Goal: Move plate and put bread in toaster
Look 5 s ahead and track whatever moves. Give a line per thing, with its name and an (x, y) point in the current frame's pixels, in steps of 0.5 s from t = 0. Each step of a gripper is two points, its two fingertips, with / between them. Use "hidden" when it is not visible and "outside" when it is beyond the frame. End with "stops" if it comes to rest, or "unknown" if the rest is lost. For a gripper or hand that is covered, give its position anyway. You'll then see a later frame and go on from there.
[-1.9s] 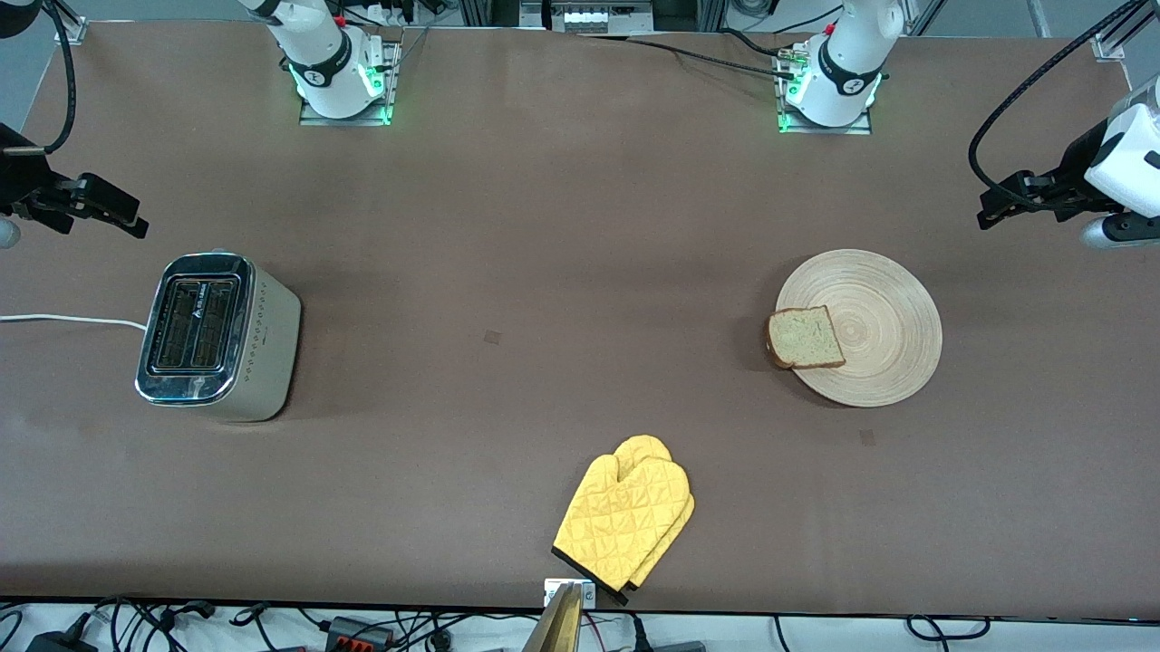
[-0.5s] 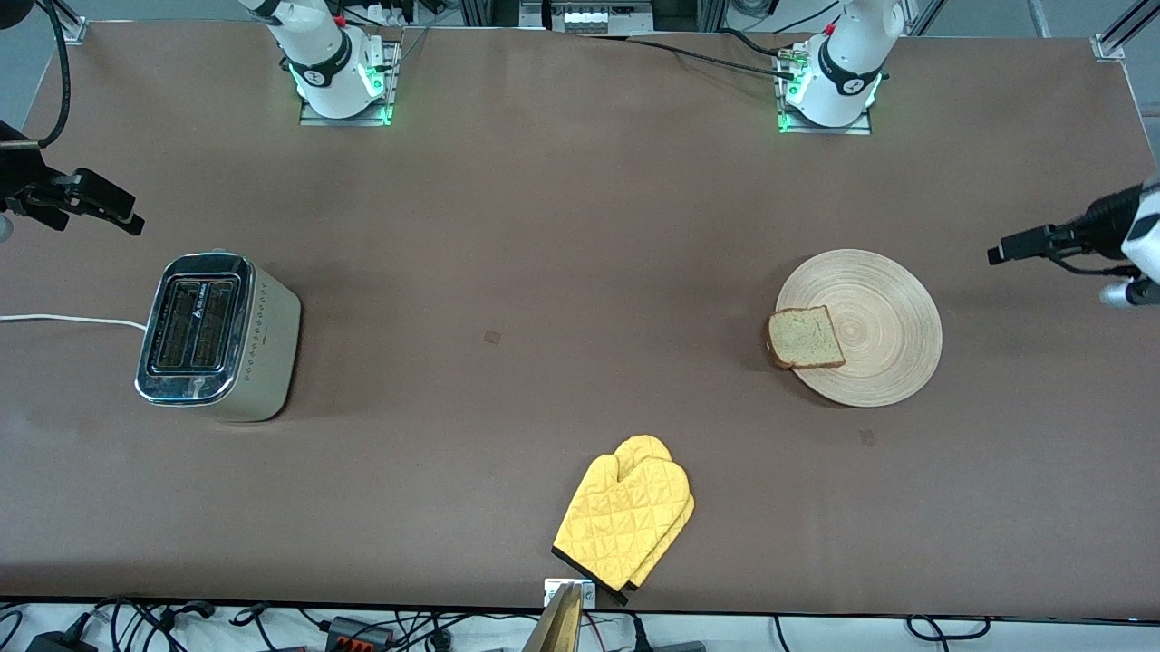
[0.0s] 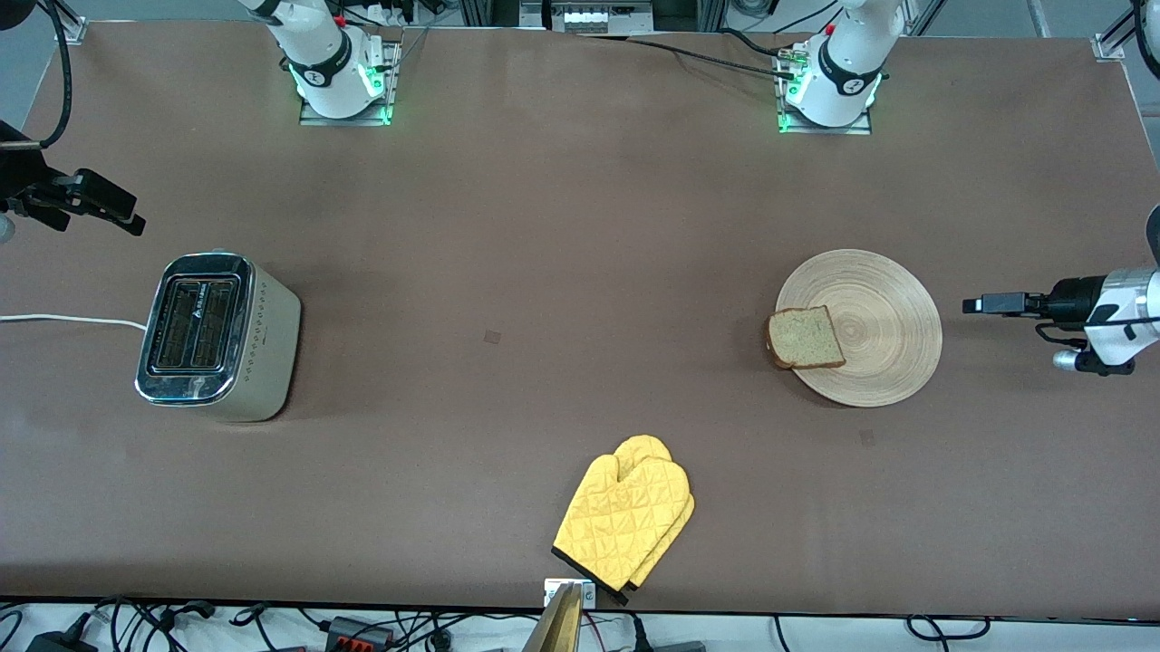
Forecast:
round wooden plate: (857, 328) (857, 328) (857, 328) (857, 328) (857, 328) (857, 328) (857, 328) (856, 328) (851, 330) (833, 328) (800, 320)
slice of bread: (805, 337) (805, 337) (805, 337) (805, 337) (805, 337) (805, 337) (805, 337) (802, 338) (796, 339) (775, 340) (740, 329)
robot's left gripper: (963, 307)/(999, 311) (943, 309)/(969, 316) (924, 295)/(944, 299) (922, 299)/(937, 299) (919, 302)/(932, 301) (914, 302)/(923, 301) (911, 301)/(918, 300) (908, 302)/(913, 301) (908, 298)/(910, 298) (893, 295)/(894, 295) (866, 290)/(866, 291)

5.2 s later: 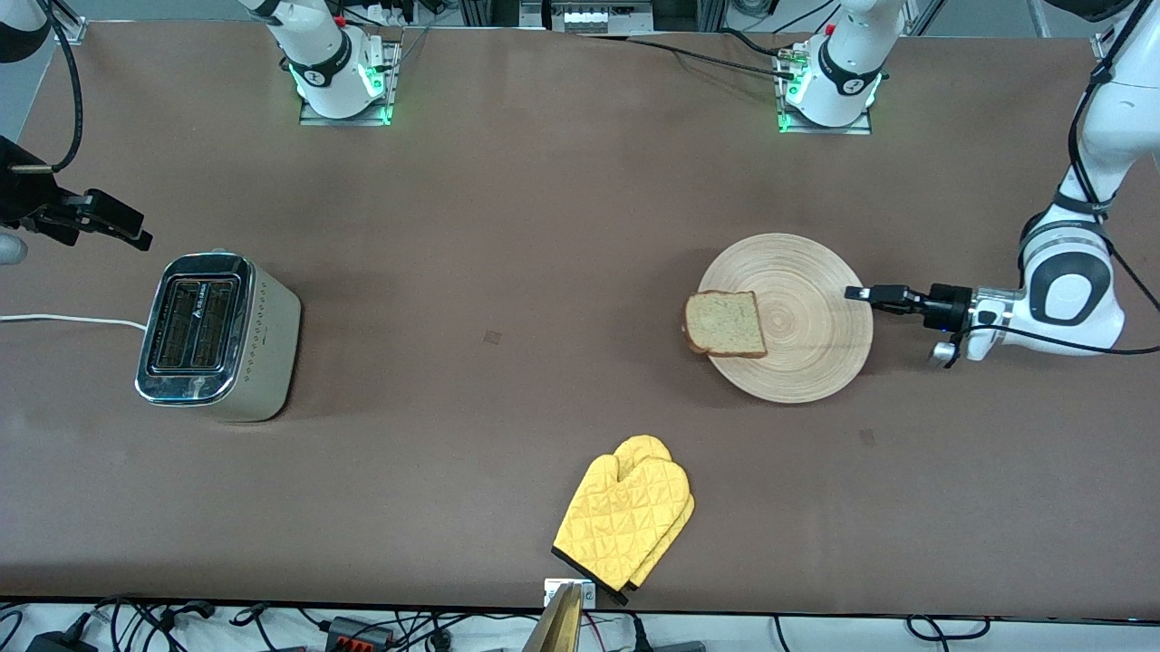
round wooden plate: (785, 317) (725, 317) (641, 335) (590, 340) (533, 323) (500, 318) (499, 330) (511, 341) (519, 322) stops
slice of bread: (725, 324) (663, 323) (577, 344) (527, 350) (470, 330) (437, 326) (439, 341) (451, 351) (461, 330) stops
robot's left gripper: (846, 292)/(846, 293) (788, 294)/(789, 294) (708, 306)/(709, 307) (659, 307)/(660, 308) (598, 291)/(600, 292) (565, 289)/(567, 290) (561, 301)/(563, 302) (577, 314)/(579, 315) (584, 297)/(586, 297) (588, 293)/(592, 296) (643, 299)/(647, 302)
robot's right gripper: (79, 238)/(145, 243) (88, 252)/(154, 256) (145, 272)/(210, 271) (209, 301)/(271, 296) (210, 306)/(271, 301) (252, 315)/(308, 309) (275, 318)/(329, 313) (280, 321)/(333, 316) (301, 329)/(351, 325) (313, 334)/(364, 330) (324, 334)/(373, 330)

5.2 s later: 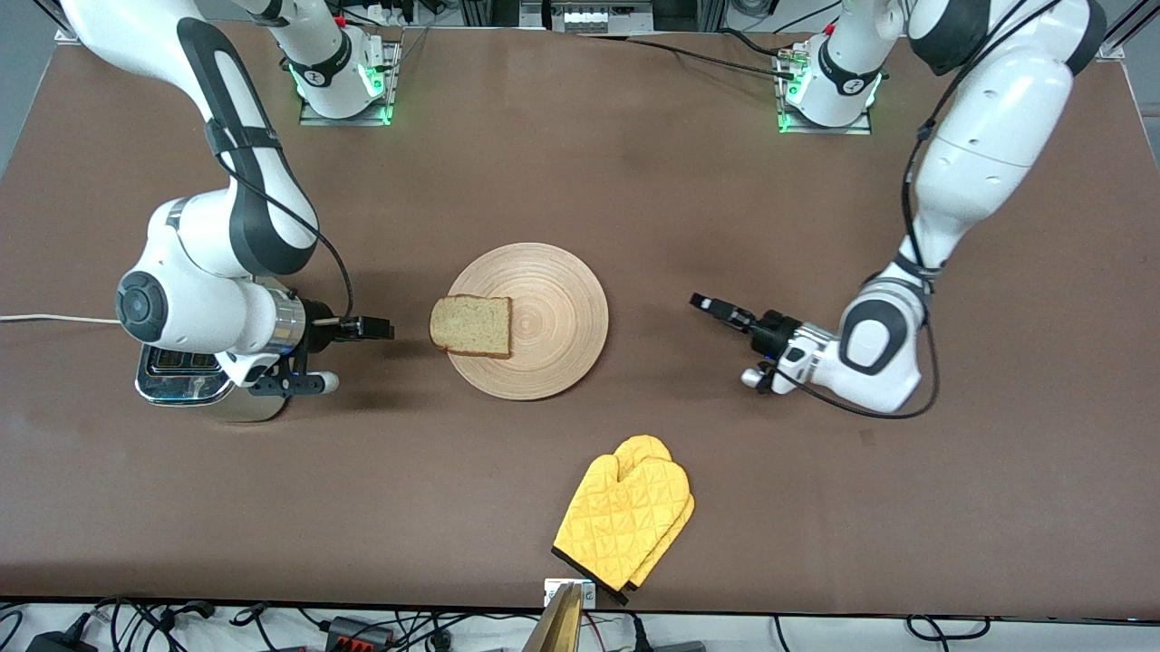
slice of bread: (471, 326) (471, 326) (471, 326) (471, 326) (472, 326) (474, 327) (463, 334) (356, 325) (249, 306) (192, 290) (184, 300)
robot's left gripper: (692, 297)/(695, 300) (819, 288)/(826, 291) (928, 268)/(958, 274) (985, 242)/(1044, 238) (955, 237)/(1023, 231) (949, 217)/(1018, 209) (948, 213)/(1017, 204) (955, 224)/(1022, 215) (963, 224)/(1030, 219) stops
robot's right gripper: (345, 334)/(390, 332) (384, 333)/(419, 333) (410, 326)/(442, 324) (423, 326)/(452, 324) (428, 325)/(451, 324) (438, 325)/(443, 324) (434, 333)/(437, 332) (318, 315)/(322, 314) (181, 294)/(186, 294) (149, 271)/(155, 272) (144, 282)/(149, 283)

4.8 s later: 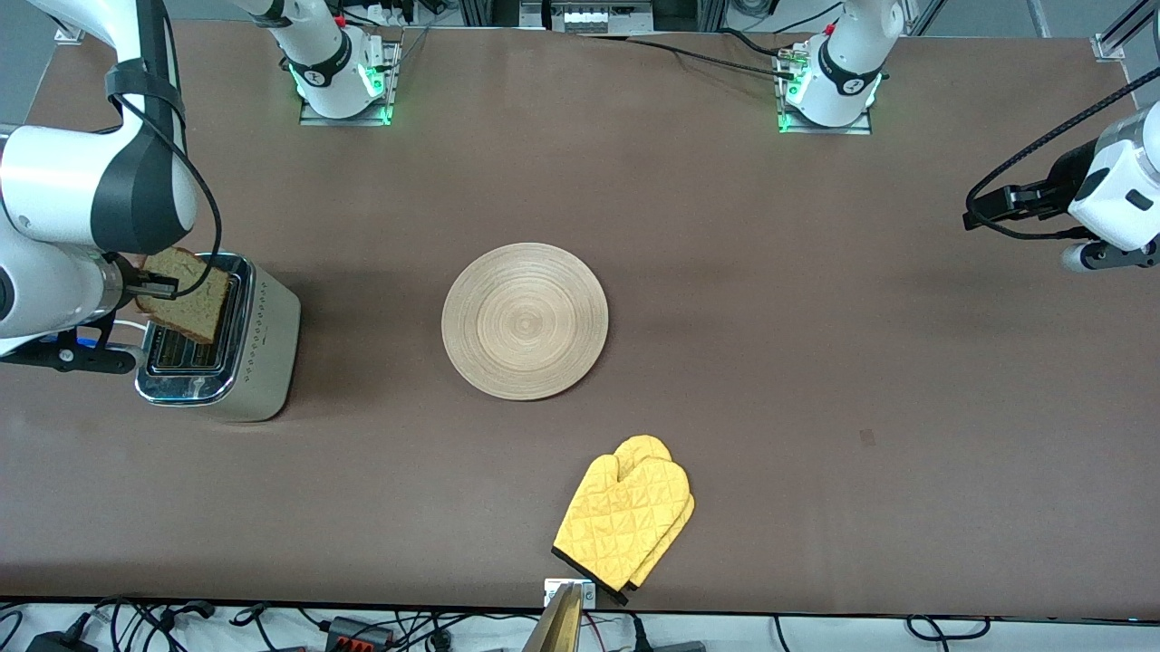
slice of bread: (183, 295) (187, 306) (187, 308) (190, 310) (194, 313) (198, 319) stops
robot's right gripper: (140, 275)/(146, 276) (147, 286)/(153, 287) (146, 286)/(151, 287) (153, 288)/(159, 288) (169, 295)/(174, 296) (174, 306)/(196, 309) (117, 299)/(187, 311) (97, 304)/(164, 315) (89, 310)/(154, 319) (41, 305)/(111, 313) (60, 274)/(129, 281)

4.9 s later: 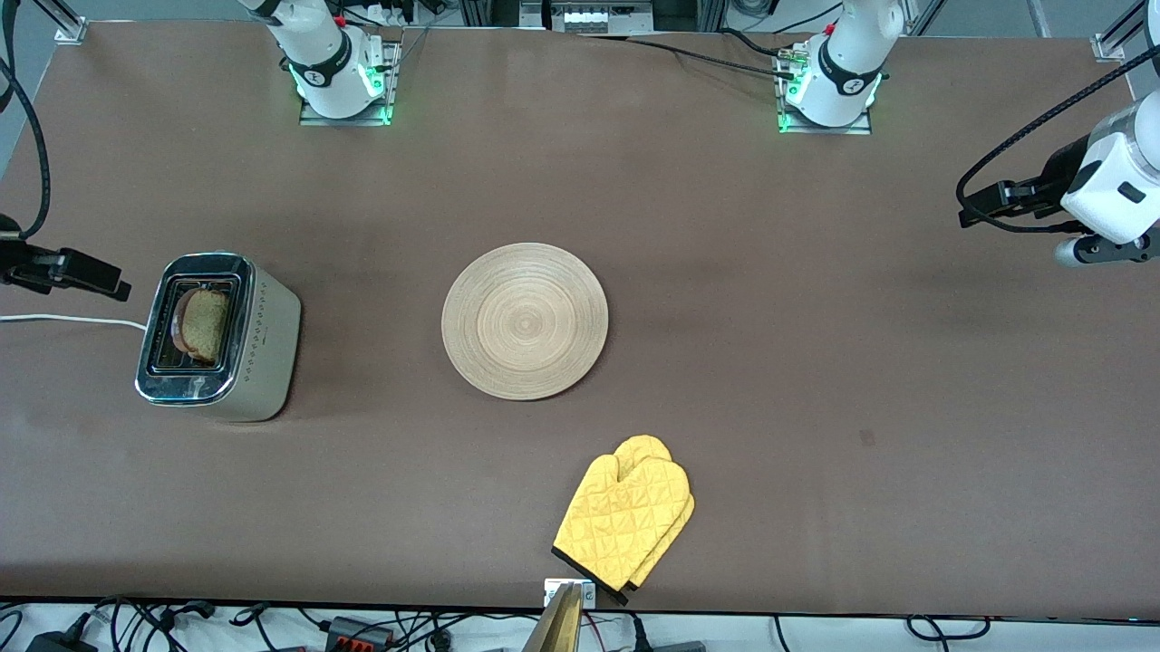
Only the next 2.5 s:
robot's right gripper: (55, 285)/(124, 293) (78, 247)/(145, 254) (84, 248)/(151, 254) (74, 240)/(143, 245) (75, 238)/(143, 241) (80, 231)/(148, 234)

